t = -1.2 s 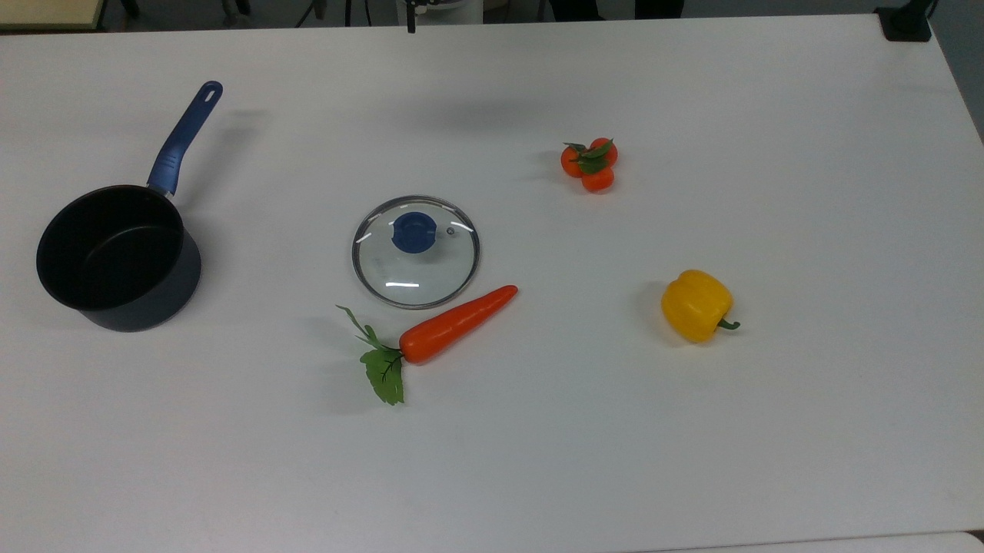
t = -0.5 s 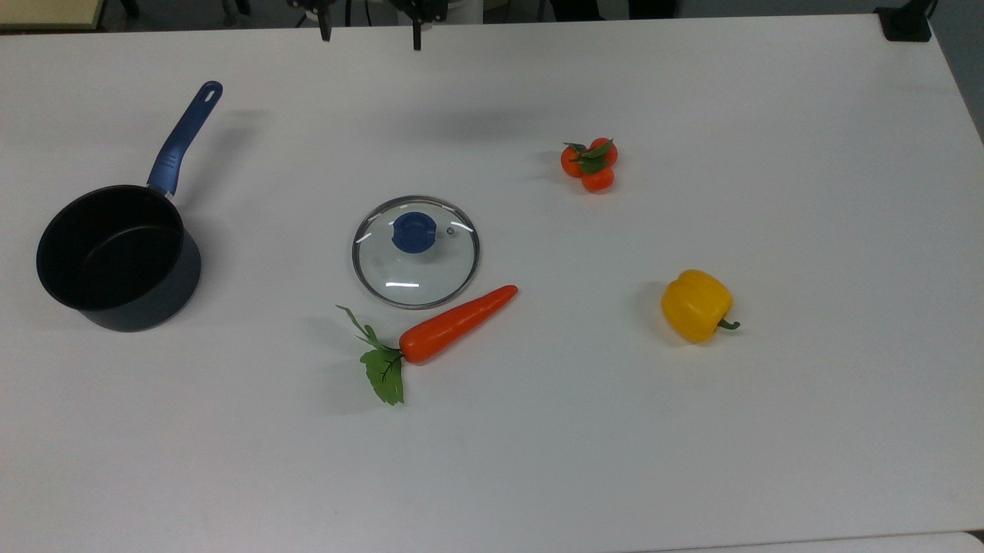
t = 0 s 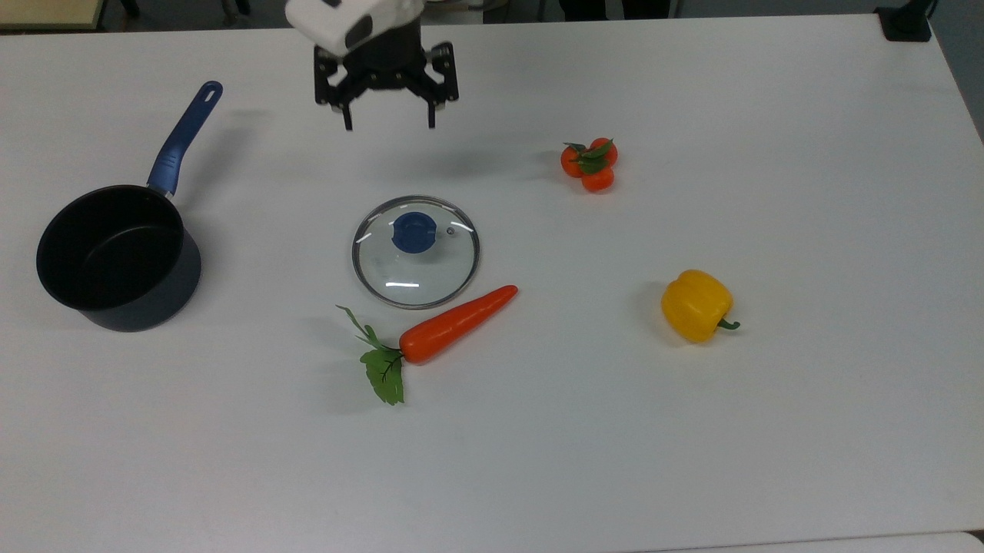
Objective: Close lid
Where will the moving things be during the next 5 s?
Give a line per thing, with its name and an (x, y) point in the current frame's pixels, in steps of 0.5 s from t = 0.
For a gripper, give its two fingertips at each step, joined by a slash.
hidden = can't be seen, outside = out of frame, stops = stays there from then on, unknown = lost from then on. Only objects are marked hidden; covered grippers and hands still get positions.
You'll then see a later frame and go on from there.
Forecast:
glass lid with blue knob: (415, 250) (415, 250) (415, 250) (415, 250) (416, 252) (408, 242) (337, 215) (200, 197) (135, 219) (112, 239) (109, 249)
gripper: (351, 124)/(427, 122) (374, 184)/(444, 180) (379, 225)/(445, 221) (385, 234)/(440, 231) (389, 237)/(439, 234) (393, 236)/(437, 235) (328, 190)/(376, 193) (163, 162)/(214, 172) (103, 195)/(150, 207) (82, 208)/(126, 222) (81, 219)/(124, 232)

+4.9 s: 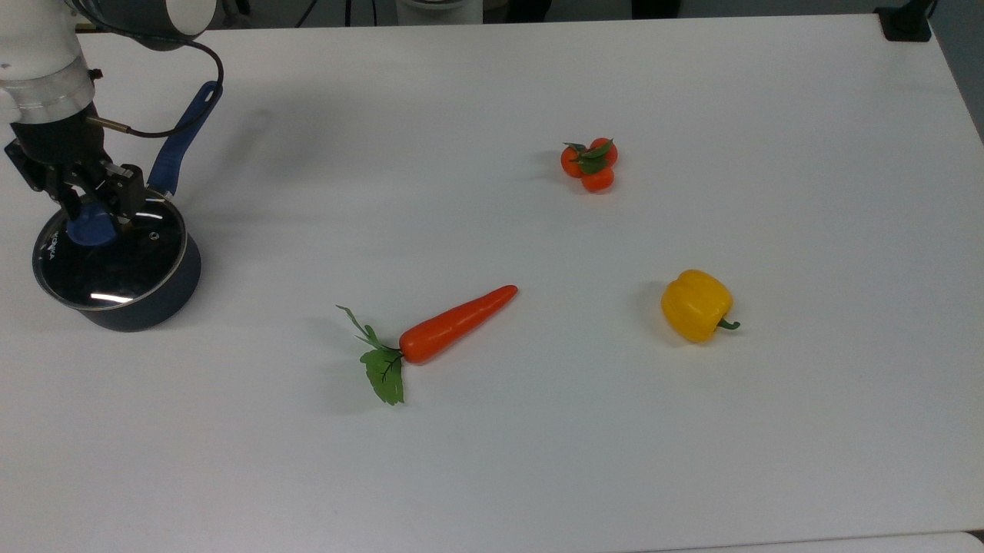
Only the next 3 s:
gripper: (81, 219)/(124, 233) (77, 217)/(120, 231) (82, 214)/(125, 227) (71, 206)/(134, 226) (114, 209)/(187, 231) (286, 123)/(368, 144) outside/(433, 5)

